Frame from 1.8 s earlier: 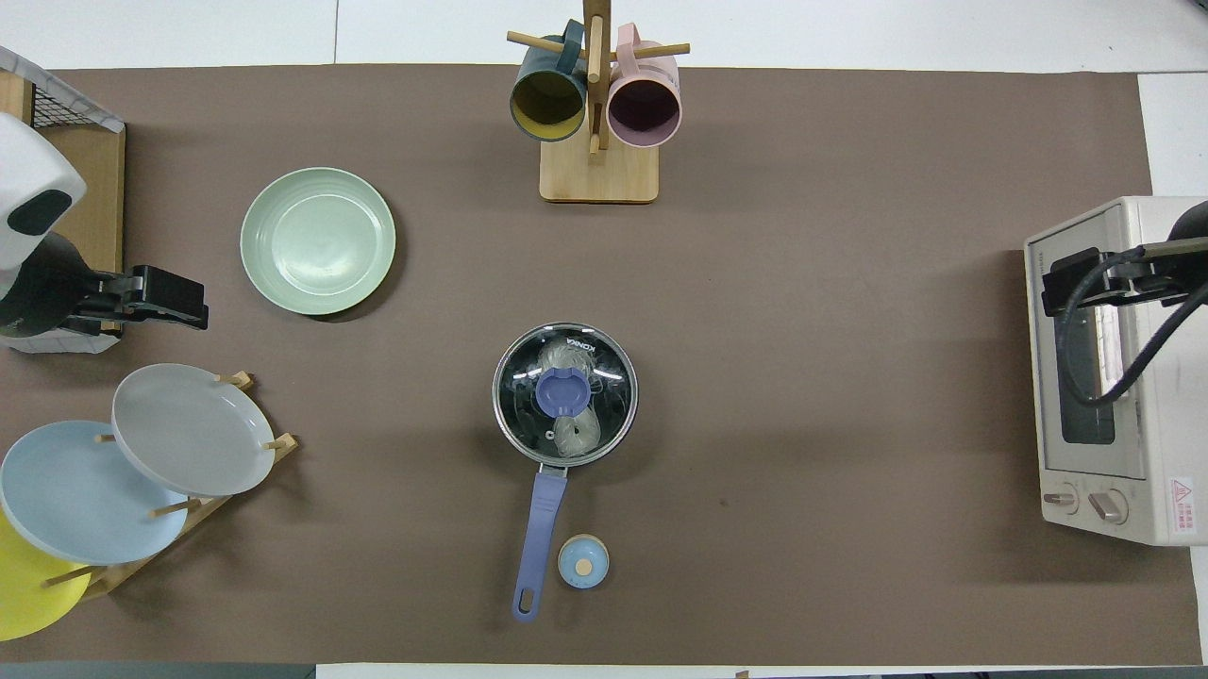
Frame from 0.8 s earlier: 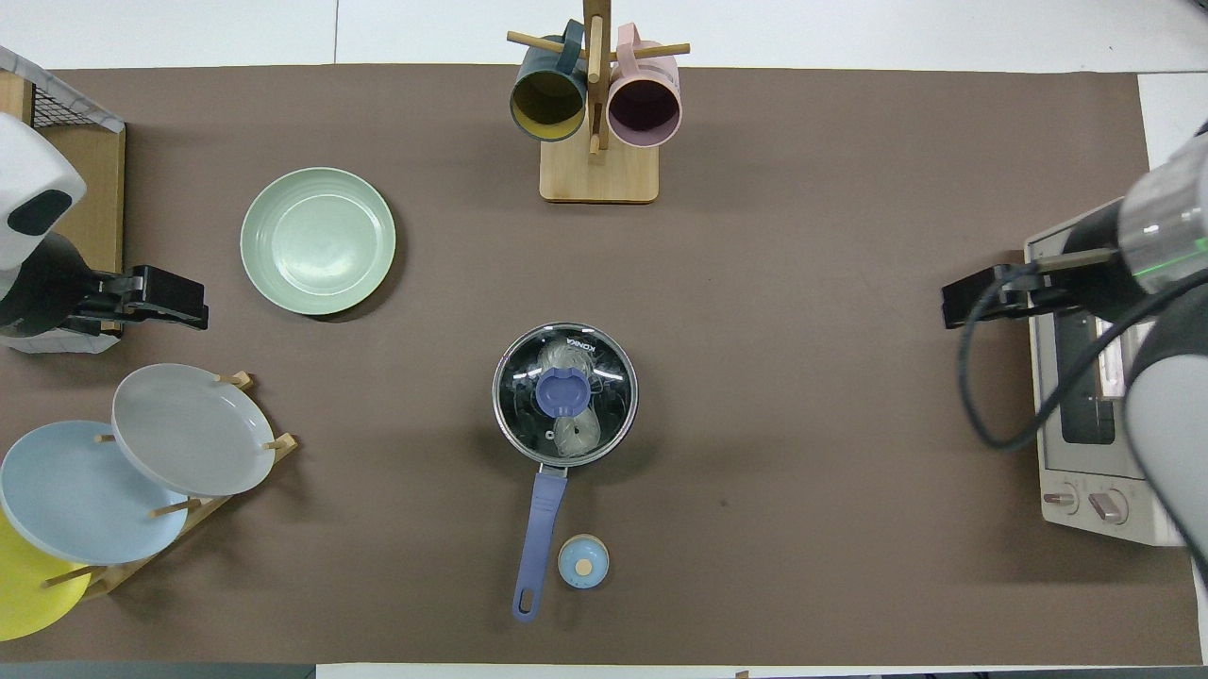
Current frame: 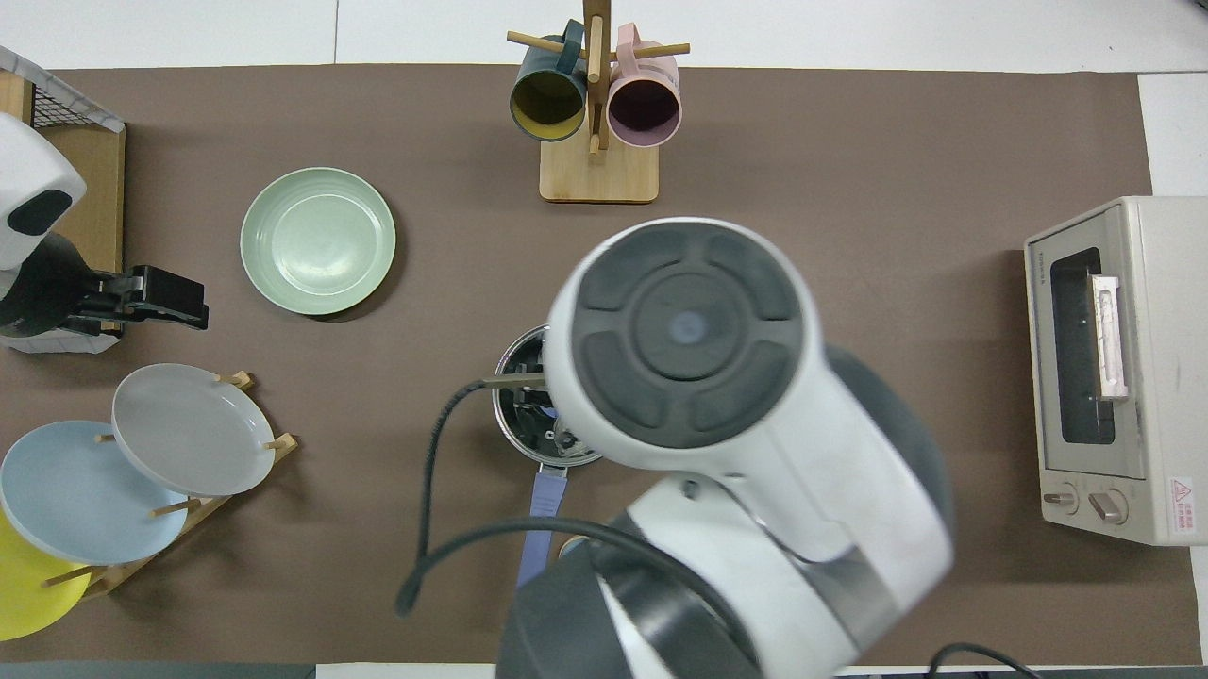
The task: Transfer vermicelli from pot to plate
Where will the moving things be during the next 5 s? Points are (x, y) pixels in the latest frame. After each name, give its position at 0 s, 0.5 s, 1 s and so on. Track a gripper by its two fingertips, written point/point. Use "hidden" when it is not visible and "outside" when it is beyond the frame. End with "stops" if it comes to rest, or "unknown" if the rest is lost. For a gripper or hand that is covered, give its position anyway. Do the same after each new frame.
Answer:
glass lid with blue knob: (564, 392) hidden hidden hidden hidden hidden hidden hidden (670, 315) (772, 273) (829, 252)
robot's left gripper: (195, 314)/(93, 321) (195, 314)/(93, 321) (195, 314)/(93, 321) (195, 314)/(93, 321) (195, 314)/(93, 321) (195, 314)/(93, 321) (195, 314)/(93, 321) (195, 314)/(93, 320) (236, 310)/(135, 315) (529, 371)/(445, 375) (597, 387)/(525, 390)
robot's right gripper: (667, 395)/(563, 392) (589, 375)/(502, 373) (597, 393)/(518, 395) (602, 389)/(526, 390) (603, 390)/(528, 391) (596, 390)/(536, 391) (590, 389)/(539, 390) (606, 371)/(551, 374) (718, 295)/(665, 307) (828, 254)/(779, 271) (863, 236)/(818, 253)

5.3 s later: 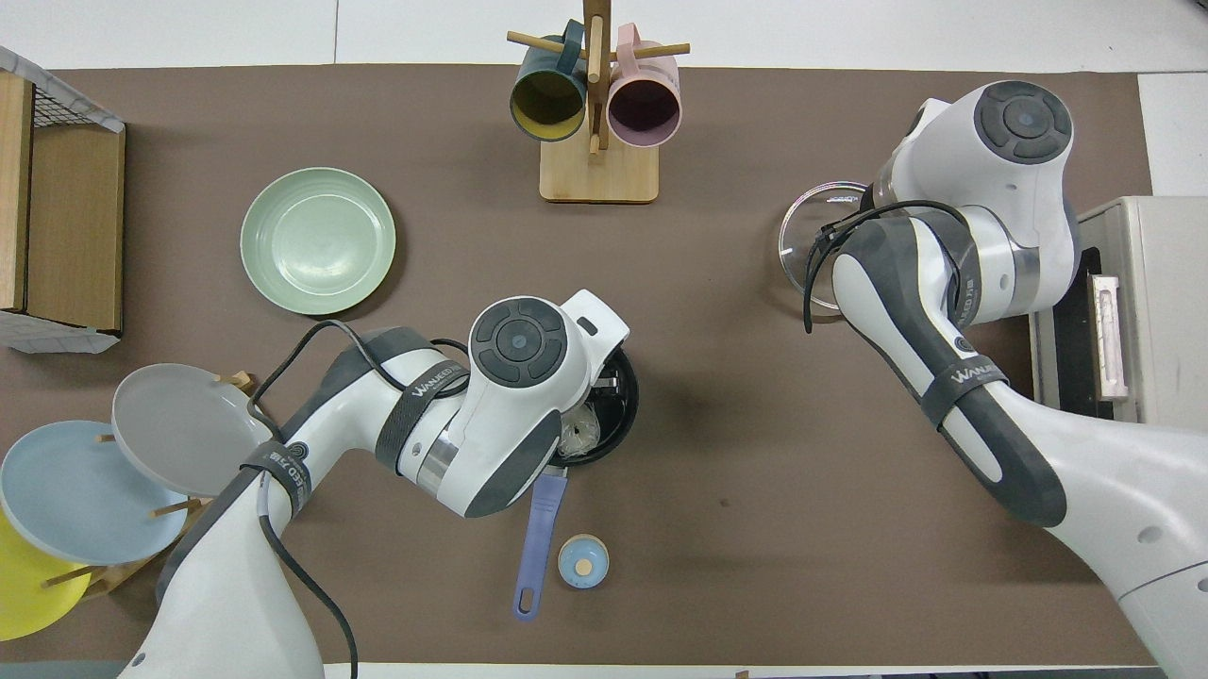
white vermicelli bundle: (570, 394) (570, 394) (564, 390) (471, 335) (344, 259) (296, 226) (318, 237) stops
robot's left gripper: (597, 389)/(528, 391) (595, 397)/(545, 398) (569, 385)/(552, 385) (506, 348)/(487, 349) (294, 245)/(275, 247) (300, 220)/(284, 221) (316, 231)/(300, 230) (321, 235)/(278, 231) (264, 223)/(185, 222) (194, 284)/(96, 288) (194, 309)/(95, 314)
robot's right gripper: (873, 229)/(829, 246) (863, 227)/(819, 240) (867, 219)/(811, 237) (903, 215)/(834, 237) (996, 266)/(908, 289) (1048, 319)/(951, 336) (1054, 327)/(957, 342) stops

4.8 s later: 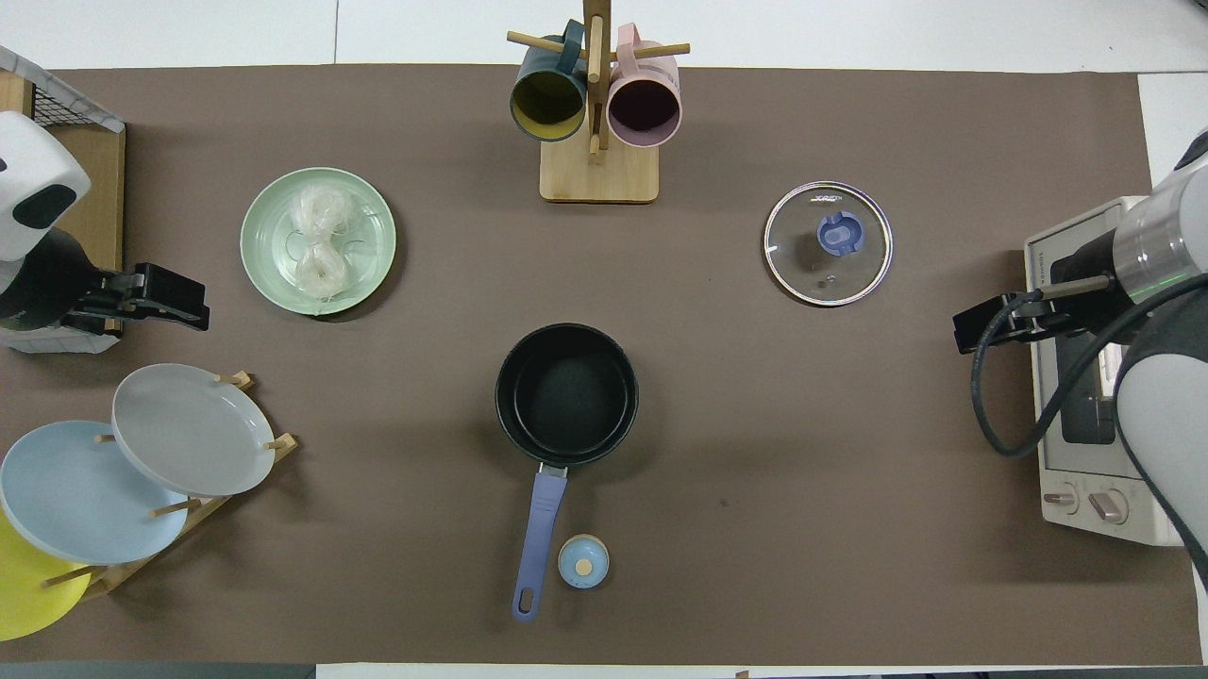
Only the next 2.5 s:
robot's right gripper: (1062, 326)/(963, 341) (1065, 324)/(966, 340) (1086, 328)/(985, 342) (1139, 328)/(1037, 333) (1156, 315)/(1054, 318) (1160, 306)/(1056, 315)

